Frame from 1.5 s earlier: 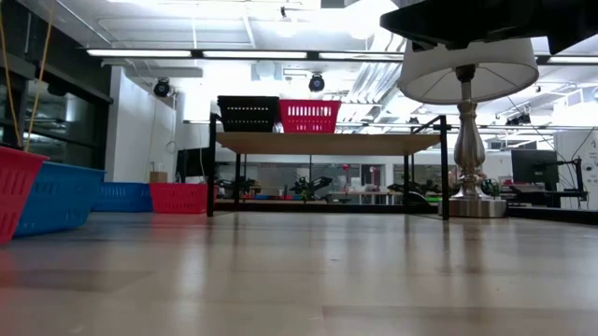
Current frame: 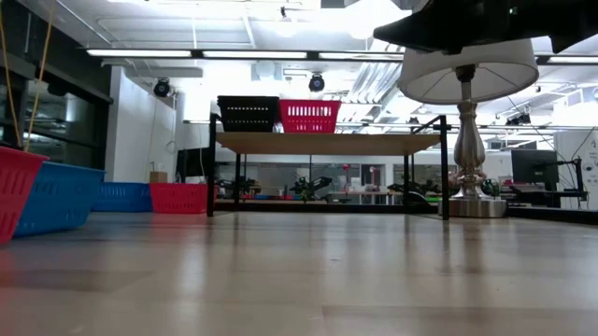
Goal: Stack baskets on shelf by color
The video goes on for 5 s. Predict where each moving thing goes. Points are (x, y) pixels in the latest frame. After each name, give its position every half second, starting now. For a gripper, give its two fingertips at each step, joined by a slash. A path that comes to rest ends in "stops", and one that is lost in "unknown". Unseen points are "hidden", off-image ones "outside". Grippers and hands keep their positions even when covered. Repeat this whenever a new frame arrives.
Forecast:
robot's left gripper: outside (212, 9)/outside (208, 12)/outside (175, 39)/(160, 20) (174, 42)/(160, 25) (174, 42)/(160, 25) (174, 42)/(159, 26) (174, 42)/(160, 26) (174, 42)/(160, 26) (126, 49)/(96, 15) outside
robot's right gripper: (375, 31)/(375, 31) (369, 42)/(369, 42) (370, 43)/(370, 43) (370, 45)/(370, 45) (370, 45)/(370, 45) (366, 61)/(366, 61) stops

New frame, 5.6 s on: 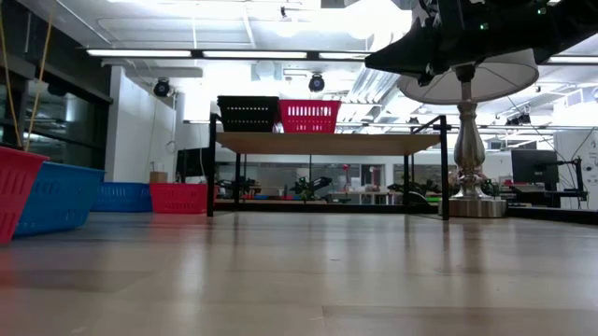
red plastic basket: (11, 194) (18, 195) (23, 195) (23, 195) (23, 195) (21, 173) (117, 6) (267, 33) (305, 56) (322, 47) (338, 44)
robot's left gripper: outside outside outside outside outside outside outside (226, 32)/(226, 32) (268, 53)/(268, 53) (303, 40)/(303, 40) (309, 54)/(309, 54)
robot's right gripper: (365, 61)/(365, 61) (366, 64)/(366, 64) (366, 64)/(366, 64) (366, 64)/(366, 64) (366, 65)/(366, 65) (366, 66)/(366, 66) (366, 65)/(366, 65) (368, 60)/(368, 60) (368, 67)/(368, 67) (368, 67)/(368, 67) (370, 74)/(370, 74)

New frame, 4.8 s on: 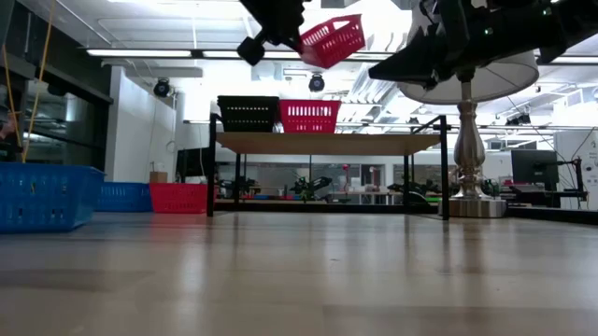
red plastic basket: (332, 42) (348, 48) (349, 41) (346, 32) (327, 14) (318, 55) (319, 77) (319, 99) (321, 108) stops
red plastic basket: (309, 117) (309, 117) (310, 117) (311, 116) (315, 115) (315, 115) (316, 115) (318, 115) stops
robot's left gripper: (301, 49)/(301, 49) (317, 64)/(317, 64) (326, 65)/(326, 65) (327, 56)/(327, 56) (314, 33)/(314, 33) (289, 82)/(289, 82) (294, 96)/(293, 96) (297, 98)/(296, 99) (304, 86)/(295, 95) (292, 51)/(287, 61) (274, 15)/(274, 15)
robot's right gripper: (369, 72)/(369, 72) (372, 70)/(372, 70) (372, 72)/(372, 72) (372, 73)/(372, 73) (372, 73)/(372, 73) (372, 74)/(372, 74) (372, 74)/(372, 74) (372, 77)/(372, 77) (372, 77)/(372, 77) (372, 75)/(372, 75) (379, 78)/(379, 78)

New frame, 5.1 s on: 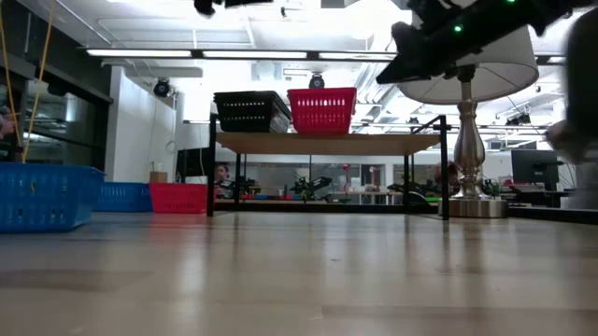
robot's left gripper: outside outside outside outside (239, 10)/(239, 10) (238, 21)/(238, 21) stops
robot's right gripper: (377, 80)/(377, 80) (370, 95)/(370, 95) (354, 119)/(354, 119) (344, 114)/(344, 114) (363, 93)/(363, 93) (352, 99)/(352, 99) (340, 93)/(340, 93) (334, 95)/(334, 95) (352, 103)/(352, 103) (341, 111)/(341, 111) (330, 97)/(330, 97)

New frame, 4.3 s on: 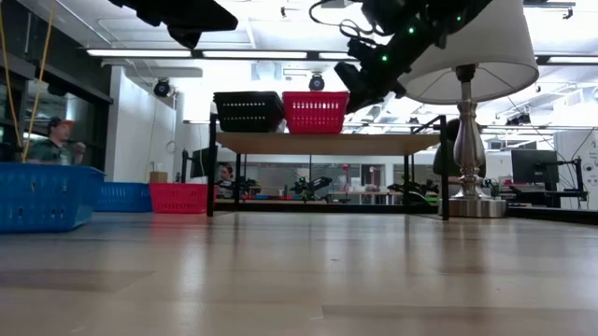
red plastic basket: (315, 110) (314, 110) (314, 110) (313, 110) (307, 110) stops
red plastic basket: (315, 115) (314, 115) (314, 115) (313, 115) (307, 115) stops
robot's right gripper: (343, 111)/(343, 111) (334, 102)/(334, 102) (351, 105)/(351, 105) (349, 104)/(349, 104) (336, 104)/(336, 104) (341, 103)/(341, 103) (327, 93)/(327, 93) (321, 87)/(321, 87) (321, 93)/(321, 93) (320, 69)/(320, 69) (350, 101)/(350, 101)

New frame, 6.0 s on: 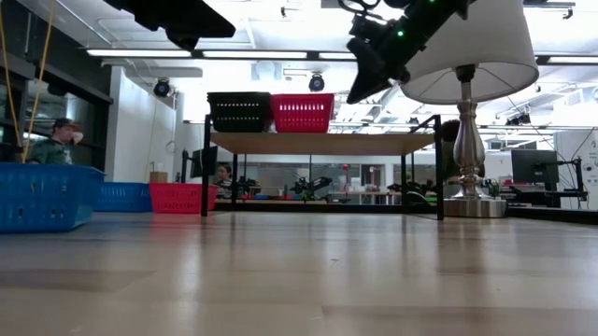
red plastic basket: (183, 198) (183, 198) (183, 198) (183, 198) (183, 198) (183, 198) (182, 195) (180, 171) (180, 118) (181, 66) (204, 24)
robot's left gripper: (234, 33)/(234, 33) (241, 23)/(241, 23) (175, 98)/(177, 104) (169, 144)/(163, 157) (170, 158)/(166, 174) (169, 175)/(163, 192) (167, 186)/(164, 193) (158, 181)/(158, 181) (153, 141)/(153, 141) (157, 91)/(157, 91) (189, 22)/(189, 22)
robot's right gripper: (346, 101)/(346, 101) (357, 95)/(357, 95) (363, 103)/(363, 103) (362, 102)/(362, 102) (358, 99)/(358, 99) (358, 99)/(358, 99) (358, 99)/(358, 99) (357, 99)/(357, 99) (356, 97)/(356, 97) (356, 97)/(356, 97) (373, 66)/(373, 66)

